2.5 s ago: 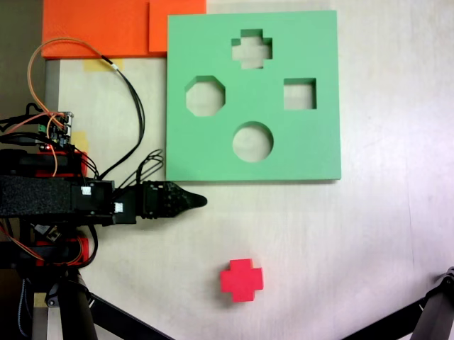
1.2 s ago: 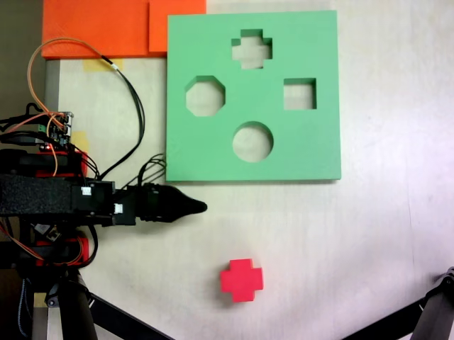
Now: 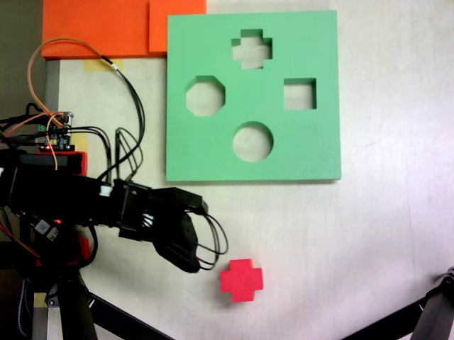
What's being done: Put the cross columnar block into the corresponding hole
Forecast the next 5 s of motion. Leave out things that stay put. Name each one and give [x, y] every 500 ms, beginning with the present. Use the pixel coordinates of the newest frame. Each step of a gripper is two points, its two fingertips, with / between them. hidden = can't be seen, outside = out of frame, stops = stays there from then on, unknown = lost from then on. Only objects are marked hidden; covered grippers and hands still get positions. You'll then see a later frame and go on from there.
red cross-shaped block: [242, 280] [242, 280] [242, 280] [245, 279] [246, 267] [241, 216] [236, 165] [231, 117] [232, 81] [247, 50] [249, 43]
gripper: [219, 256]/[176, 214] [259, 291]/[203, 231] [267, 294]/[215, 237] [256, 282]/[223, 245] [253, 281]/[220, 244] [238, 266]/[205, 229] [272, 203]/[228, 175] [261, 100]/[210, 94] [263, 73]/[213, 68] [283, 48]/[235, 46] [286, 37]/[239, 38]

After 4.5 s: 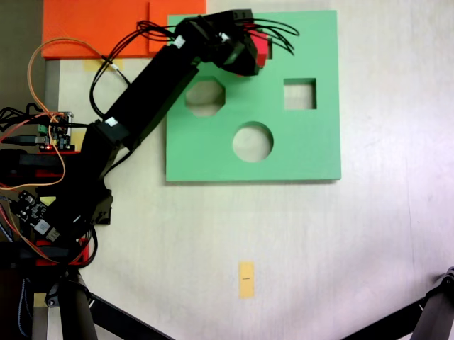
red cross-shaped block: [247, 50] [249, 43] stops
gripper: [283, 48]/[235, 46] [286, 37]/[239, 38] [285, 37]/[238, 38] [285, 39]/[239, 40] [285, 42]/[239, 43] [305, 33]/[228, 36] [267, 113]/[202, 116] [244, 204]/[206, 197] [207, 200]/[179, 203] [204, 199]/[175, 202] [204, 199]/[175, 202]

